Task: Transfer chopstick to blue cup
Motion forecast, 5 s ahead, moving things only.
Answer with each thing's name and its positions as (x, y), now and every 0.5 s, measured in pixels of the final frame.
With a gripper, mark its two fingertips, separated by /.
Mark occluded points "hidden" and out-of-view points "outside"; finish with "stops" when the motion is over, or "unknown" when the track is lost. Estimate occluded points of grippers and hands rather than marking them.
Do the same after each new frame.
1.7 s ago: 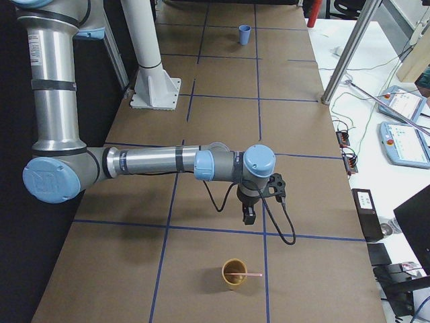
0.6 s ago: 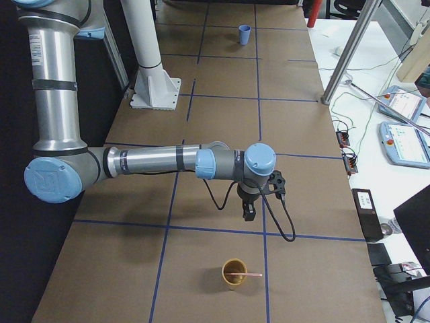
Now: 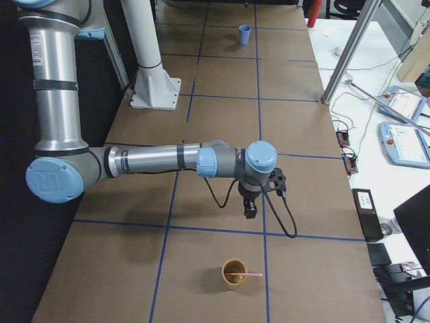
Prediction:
blue cup: (245, 34) (244, 35) (243, 35) (249, 46) (246, 64) (236, 85) (234, 89) stops
robot's left gripper: (244, 5)/(244, 11) (242, 19)/(243, 25) (238, 28)/(239, 34) (246, 36)/(246, 37) (245, 60)/(245, 60) (234, 81)/(234, 81) (232, 85)/(232, 85) (234, 76)/(236, 80) (246, 55)/(250, 60) (248, 52)/(252, 57) (248, 52)/(252, 57)
robot's right gripper: (243, 190)/(247, 213) (243, 188)/(248, 211) (242, 186)/(248, 209) (242, 180)/(247, 202) (243, 177)/(248, 199) (243, 174)/(249, 196) (243, 173)/(249, 195) (243, 175)/(250, 197) (246, 203)/(250, 228) (247, 245)/(247, 272) (245, 260)/(244, 285)

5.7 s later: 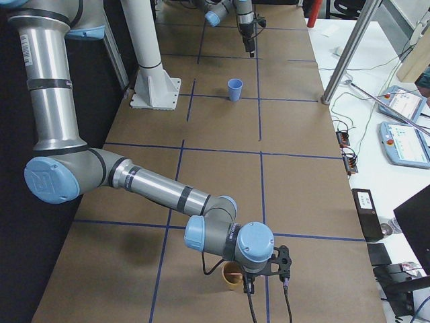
pink chopstick: (243, 275) (243, 275) (242, 274) (239, 272) (237, 270) (237, 263) (251, 230) (265, 150) (266, 80) (254, 68) (241, 64)
robot's right gripper: (248, 262)/(248, 284) (249, 263)/(249, 281) (249, 271)/(249, 274) (252, 270)/(252, 272) (248, 269)/(248, 271) (244, 255)/(244, 258) (253, 220)/(254, 222) (271, 143)/(272, 145) (272, 75)/(273, 77) (249, 56)/(250, 57) (242, 60)/(242, 61)

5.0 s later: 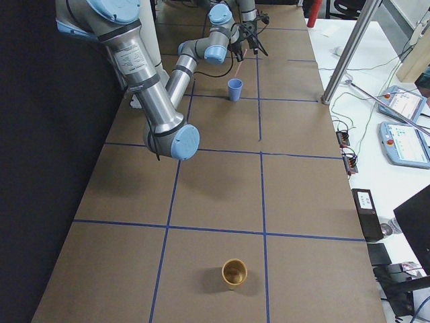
pink chopstick: (241, 63) (240, 72) (239, 81) (239, 85) stops
robot's left gripper: (251, 49)/(256, 54) (251, 49)/(256, 54) (251, 49)/(256, 55) (252, 49)/(256, 54) (255, 40)/(257, 47) (258, 16)/(258, 22) outside/(257, 1) outside outside outside outside
robot's right gripper: (242, 60)/(242, 62) (241, 69)/(241, 70) (239, 71)/(241, 77) (238, 61)/(242, 75) (257, 82)/(261, 97) (278, 131)/(283, 149) (277, 186)/(284, 208) (265, 203)/(271, 226) (240, 203)/(246, 225) (224, 198)/(230, 220) (225, 199)/(230, 221)

